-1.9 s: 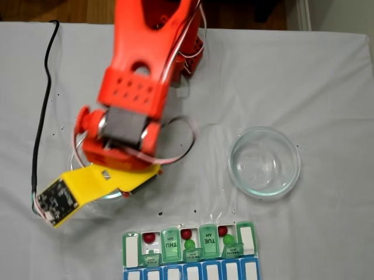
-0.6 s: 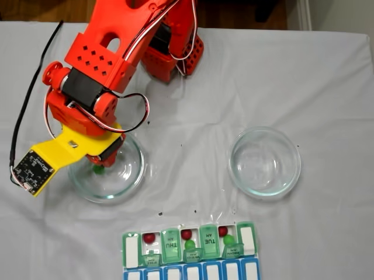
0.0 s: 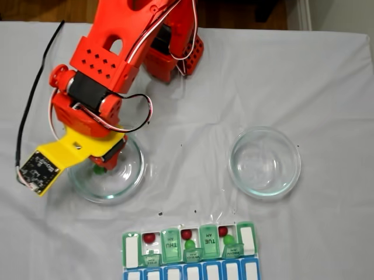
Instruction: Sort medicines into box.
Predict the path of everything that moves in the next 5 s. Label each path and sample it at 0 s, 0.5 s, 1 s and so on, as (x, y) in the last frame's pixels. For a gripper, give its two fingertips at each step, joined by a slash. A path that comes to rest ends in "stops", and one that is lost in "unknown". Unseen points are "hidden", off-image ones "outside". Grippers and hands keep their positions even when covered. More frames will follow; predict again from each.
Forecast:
green pill: (99, 169) (98, 169) (97, 169) (97, 170) (98, 170) (100, 171) (105, 171) (126, 189) (142, 219) hidden (150, 250)
gripper: (96, 160)/(106, 169) (98, 165)/(106, 171) (94, 169)/(102, 175) (91, 173)/(99, 179) (96, 171)/(104, 177) (98, 171)/(105, 176) (101, 170)/(106, 173) (122, 186)/(125, 191) (149, 239)/(151, 245) (149, 248)/(151, 254) (151, 240)/(156, 255)

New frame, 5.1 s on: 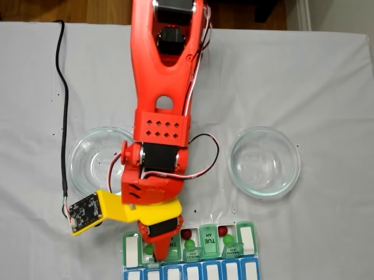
green MON AM lid: (233, 251) (233, 251) (233, 251) (233, 251) (233, 251) (233, 251) (230, 243) (229, 240) stops
gripper: (152, 238)/(158, 255) (154, 239)/(156, 243) (219, 237)/(219, 237) (229, 255)/(229, 255) (244, 256)/(244, 256) (242, 254)/(242, 254) (227, 240)/(227, 240) (226, 228)/(226, 228) (231, 219)/(231, 219) (229, 236)/(229, 236) (200, 264)/(200, 264)

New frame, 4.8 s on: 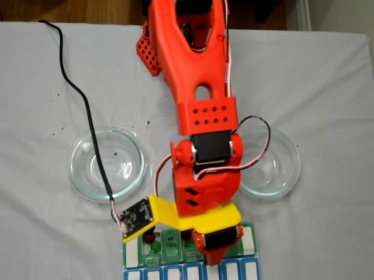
green WED AM lid: (193, 255) hidden (191, 247) (191, 246) stops
gripper: (213, 263)/(213, 263) (192, 266)/(192, 266) (195, 259)/(195, 259) (198, 253)/(198, 253) (199, 236)/(199, 236) (196, 234)/(196, 234) (184, 230)/(184, 230) (176, 224)/(176, 224) (167, 227)/(167, 227) (145, 240)/(145, 240) (134, 261)/(134, 261)

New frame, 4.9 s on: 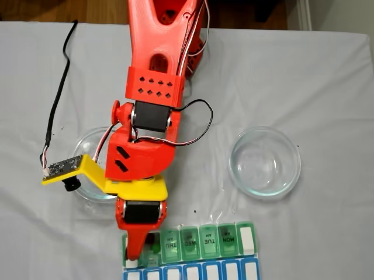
green FRI AM lid: (152, 260) (152, 260) (152, 260) (152, 260) (152, 259) (152, 255) (151, 250) (151, 248) (151, 248) (151, 249) (150, 251)
gripper: (134, 258)/(134, 258) (146, 271)/(146, 271) (155, 262)/(155, 262) (154, 265)/(154, 265) (142, 267)/(142, 267) (150, 273)/(150, 273) (152, 253)/(152, 253) (153, 241)/(153, 241) (162, 235)/(162, 235) (157, 243)/(157, 243) (162, 244)/(162, 244)

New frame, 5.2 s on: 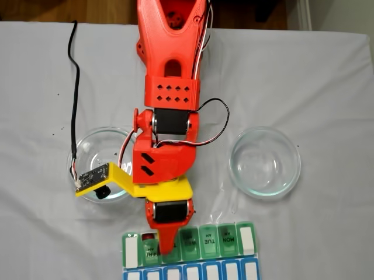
gripper: (165, 254)/(165, 254) (141, 257)/(141, 257) (147, 244)/(147, 244) (150, 243)/(150, 243) (151, 239)/(151, 239) (152, 232)/(152, 232) (157, 205)/(157, 205) (155, 211)/(155, 211) (149, 212)/(149, 212) (165, 154)/(165, 154) (173, 122)/(173, 122)

